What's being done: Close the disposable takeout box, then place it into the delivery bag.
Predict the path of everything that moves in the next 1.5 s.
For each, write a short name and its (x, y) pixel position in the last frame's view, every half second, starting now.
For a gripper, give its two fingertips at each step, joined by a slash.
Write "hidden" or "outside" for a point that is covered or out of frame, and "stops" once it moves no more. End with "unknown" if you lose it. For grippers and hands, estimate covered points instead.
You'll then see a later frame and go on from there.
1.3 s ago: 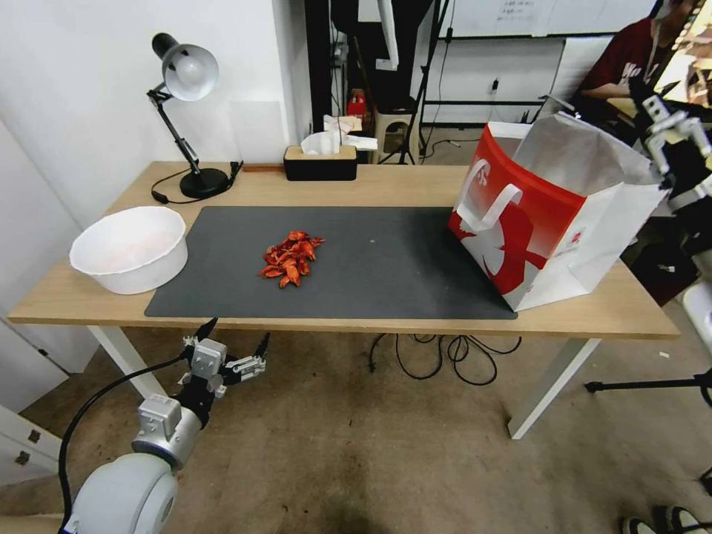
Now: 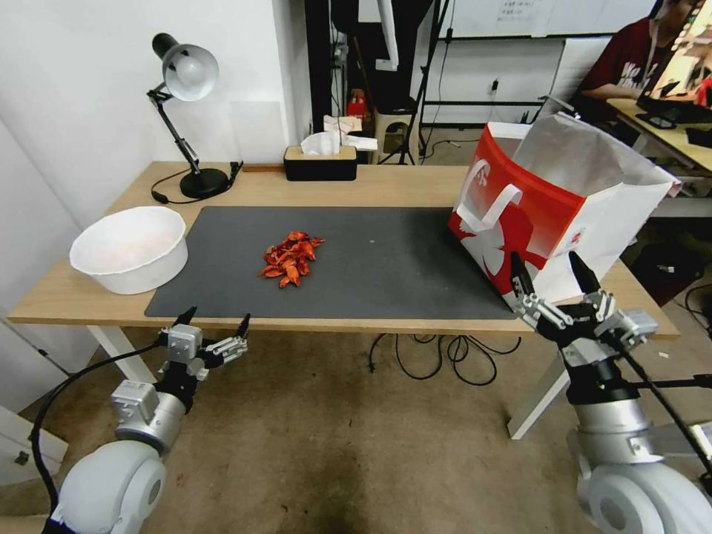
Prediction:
robot's right gripper: (572, 251)/(517, 252) (571, 303)/(512, 303) (543, 328)/(495, 324) (525, 327)/(477, 324)

